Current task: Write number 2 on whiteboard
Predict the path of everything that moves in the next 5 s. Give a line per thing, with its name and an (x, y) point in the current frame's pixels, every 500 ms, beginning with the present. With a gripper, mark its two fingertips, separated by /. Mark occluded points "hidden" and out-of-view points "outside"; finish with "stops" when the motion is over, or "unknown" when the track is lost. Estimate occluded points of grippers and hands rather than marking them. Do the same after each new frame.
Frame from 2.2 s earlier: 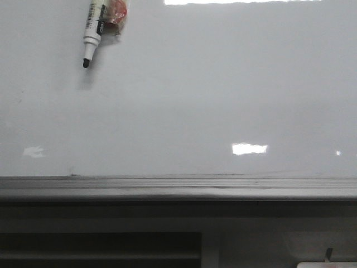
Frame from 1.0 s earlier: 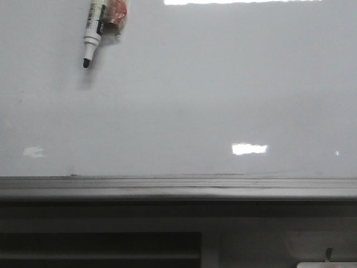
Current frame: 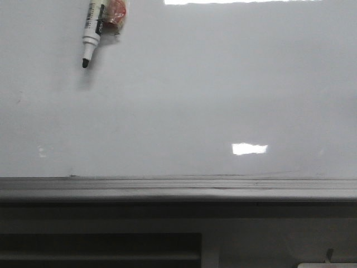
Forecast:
black marker with taped red magnet: (98, 9) (98, 9) (98, 9) (98, 11) (98, 13) (123, 62) (145, 44) (149, 37) (155, 30) (156, 29) (170, 22)
left gripper: outside outside (105, 8)/(74, 17) (107, 11)/(81, 17) (110, 15)/(93, 17) (125, 86)/(109, 70) (148, 68)/(128, 53) (153, 61)/(133, 46) (158, 51)/(138, 38) (159, 49)/(139, 36) (160, 48)/(139, 35)
right gripper: outside outside outside outside outside outside outside outside (211, 0)/(212, 16) (201, 0)/(204, 9) (195, 0)/(199, 4)

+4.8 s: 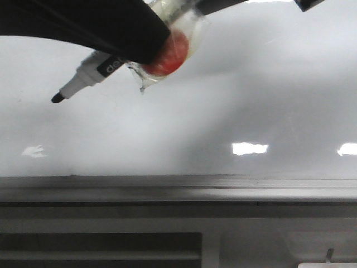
black marker with taped red magnet: (156, 28) (190, 13) (218, 2) hidden (225, 0) (227, 0) (272, 3) (257, 53) hidden hidden hidden
right gripper: (195, 0)/(199, 4) outside outside outside outside outside (321, 0)/(332, 0) (282, 37)/(294, 47) outside outside outside

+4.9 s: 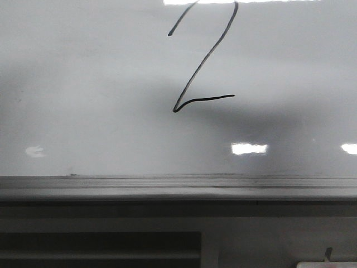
black marker with taped red magnet: hidden hidden (136, 0) (134, 0) (132, 0) (125, 0) (38, 0) (51, 6) (63, 11) stops
left gripper: outside outside (139, 1)/(112, 0) (144, 13)/(117, 4) (145, 19)/(119, 6) (138, 11)/(113, 0) outside outside (88, 17)/(59, 22) (90, 3)/(40, 17) outside

